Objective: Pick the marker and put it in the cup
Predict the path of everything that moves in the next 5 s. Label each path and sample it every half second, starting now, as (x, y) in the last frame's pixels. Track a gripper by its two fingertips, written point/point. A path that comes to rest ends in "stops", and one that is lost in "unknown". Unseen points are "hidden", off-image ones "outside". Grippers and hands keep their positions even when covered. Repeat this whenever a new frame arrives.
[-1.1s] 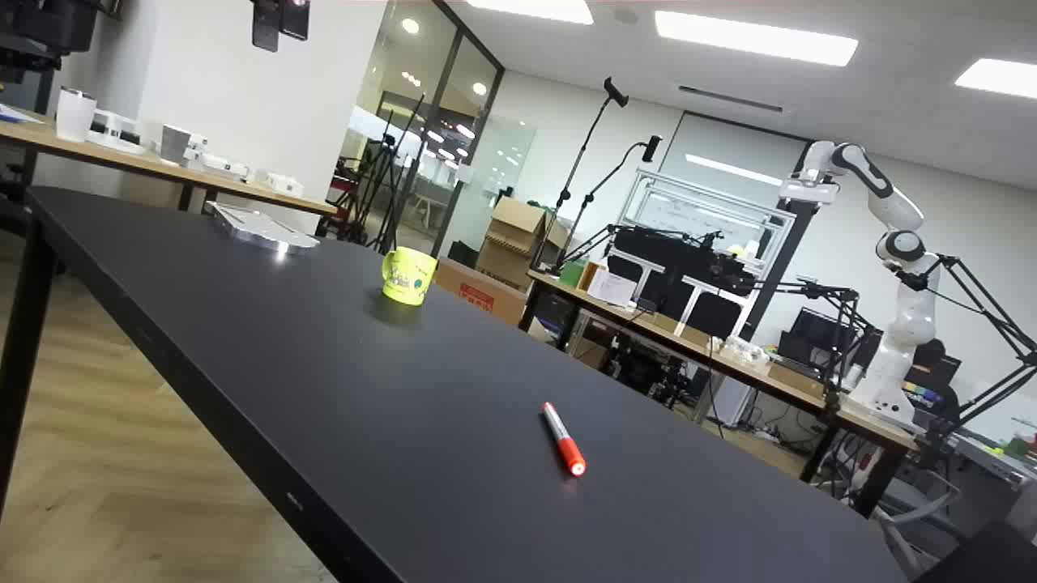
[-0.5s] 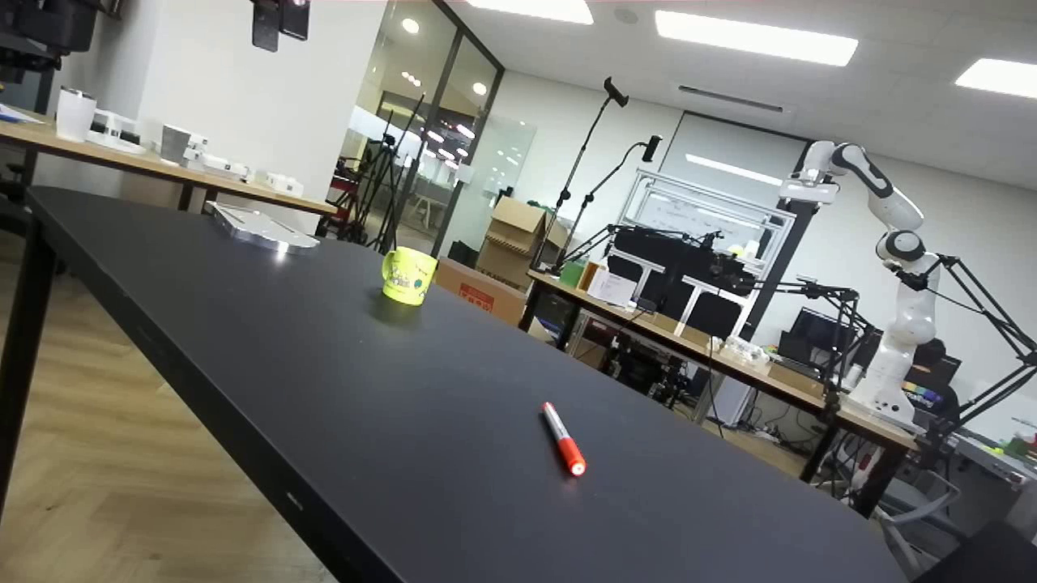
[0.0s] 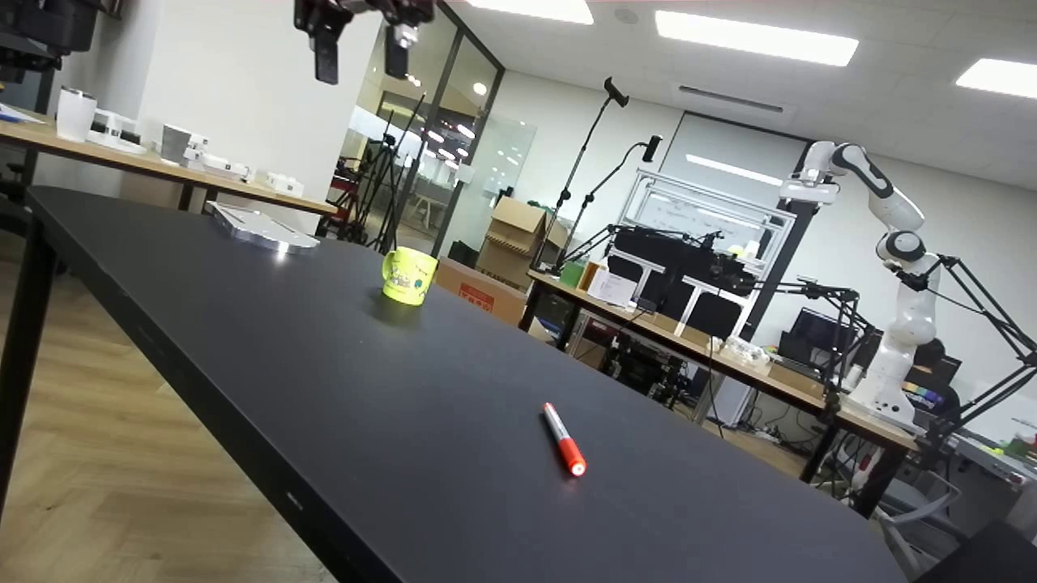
red-capped marker: (564, 439) (564, 439) (564, 439) (564, 439) (564, 439) (564, 439) (564, 439) (564, 439) (564, 439) (561, 430) (548, 388)
gripper: (399, 77)/(333, 81) (512, 186)/(431, 161) (571, 211)/(496, 176) (570, 218)/(495, 184) (629, 246)/(553, 225) (649, 316)/(575, 299) (640, 385)/(570, 365) (615, 416)/(548, 397) (594, 445)/(532, 429) (575, 448)/(548, 442) (562, 411)/(550, 408)

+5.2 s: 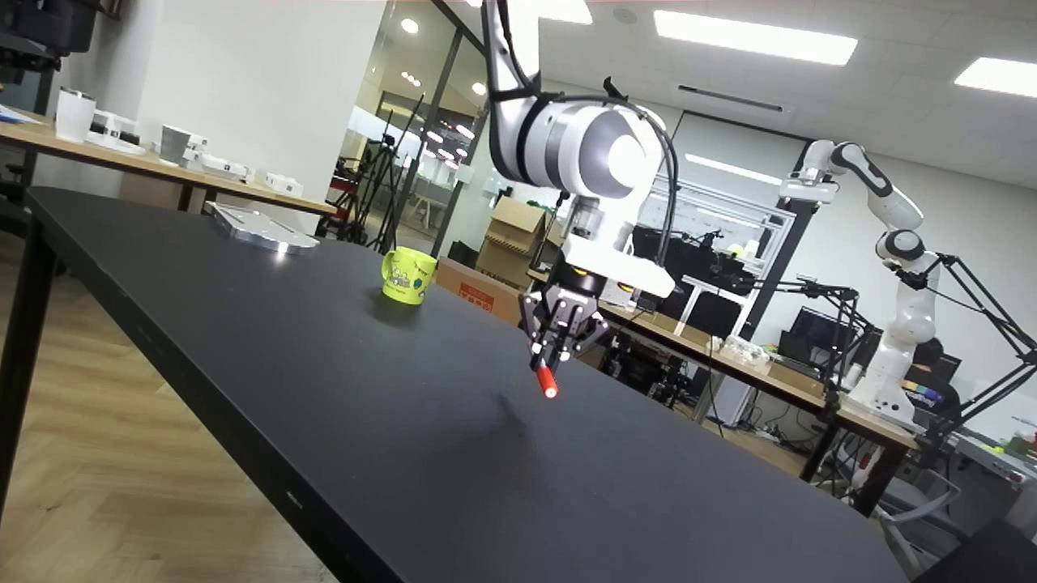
red-capped marker: (543, 371) (498, 278) (458, 198) (457, 199) (462, 196) (454, 192) (444, 196) (445, 197) (437, 210) (426, 227) (417, 241)
gripper: (548, 372)/(536, 369) (490, 257)/(480, 251) (464, 205)/(456, 197) (463, 207)/(455, 199) (467, 203)/(460, 196) (458, 199)/(451, 194) (446, 202)/(439, 198) (447, 202)/(440, 198) (440, 212)/(433, 209) (431, 233)/(423, 230) (420, 243)/(412, 240)

